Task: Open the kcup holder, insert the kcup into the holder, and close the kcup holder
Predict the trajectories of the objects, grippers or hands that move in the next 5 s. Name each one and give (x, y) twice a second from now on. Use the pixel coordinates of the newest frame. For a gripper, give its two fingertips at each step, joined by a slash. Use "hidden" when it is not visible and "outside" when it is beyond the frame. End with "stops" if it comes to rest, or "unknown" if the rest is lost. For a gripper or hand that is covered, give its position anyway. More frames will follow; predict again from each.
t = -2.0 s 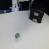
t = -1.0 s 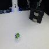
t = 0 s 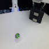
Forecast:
black k-cup holder drawer with beige handle: (37, 12) (37, 12) (37, 12) (37, 12) (37, 13) (37, 13) (36, 14) (36, 16) (36, 17) (35, 18) (35, 18)
robot gripper: (34, 9)/(41, 11) (34, 12)/(41, 14) (34, 14)/(40, 16) (33, 15)/(39, 17) (33, 15)/(38, 17) (33, 16)/(38, 18) (32, 18)/(38, 20) (32, 20)/(37, 22) (31, 22)/(37, 25) (30, 24)/(36, 27) (29, 24)/(36, 29)

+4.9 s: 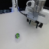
white k-cup with green lid: (17, 37) (17, 37) (17, 37) (17, 37) (17, 37) (17, 37) (17, 37) (17, 37) (18, 36) (21, 31) (26, 23)
robot gripper: (30, 24)/(36, 28) (27, 25)/(35, 31) (21, 27)/(27, 35) (16, 29)/(20, 39) (15, 33)/(18, 43) (16, 35)/(18, 44) (16, 35)/(18, 44) (17, 36)/(19, 42) (17, 35)/(19, 40) (19, 28)/(22, 34) (23, 20)/(28, 25)

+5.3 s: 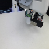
white k-cup with green lid: (28, 19) (33, 13) (36, 11) (38, 10) (38, 10) (37, 12) (36, 13) (36, 13) (36, 13) (36, 14) (36, 16)
robot gripper: (26, 17)/(31, 20) (30, 11)/(36, 13) (33, 10)/(38, 12) (35, 8)/(40, 10) (36, 9)/(40, 10) (35, 11)/(39, 12) (34, 12)/(39, 13) (34, 12)/(39, 13) (34, 12)/(39, 14) (34, 13)/(39, 15) (34, 15)/(39, 16)

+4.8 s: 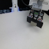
robot gripper: (34, 15)/(38, 16) (34, 14)/(39, 16) (33, 14)/(40, 14) (33, 13)/(41, 13) (30, 16)/(39, 17) (29, 22)/(38, 23) (32, 25)/(35, 26) (34, 26)/(35, 26) (34, 27)/(35, 27) (33, 26)/(37, 26) (32, 26)/(38, 26)

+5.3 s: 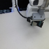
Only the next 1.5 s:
black k-cup holder drawer with beige handle: (36, 18) (36, 17) (37, 14) (37, 13)
robot gripper: (32, 26)/(40, 26) (34, 24)/(40, 24) (36, 21)/(41, 20) (36, 17)/(41, 16)

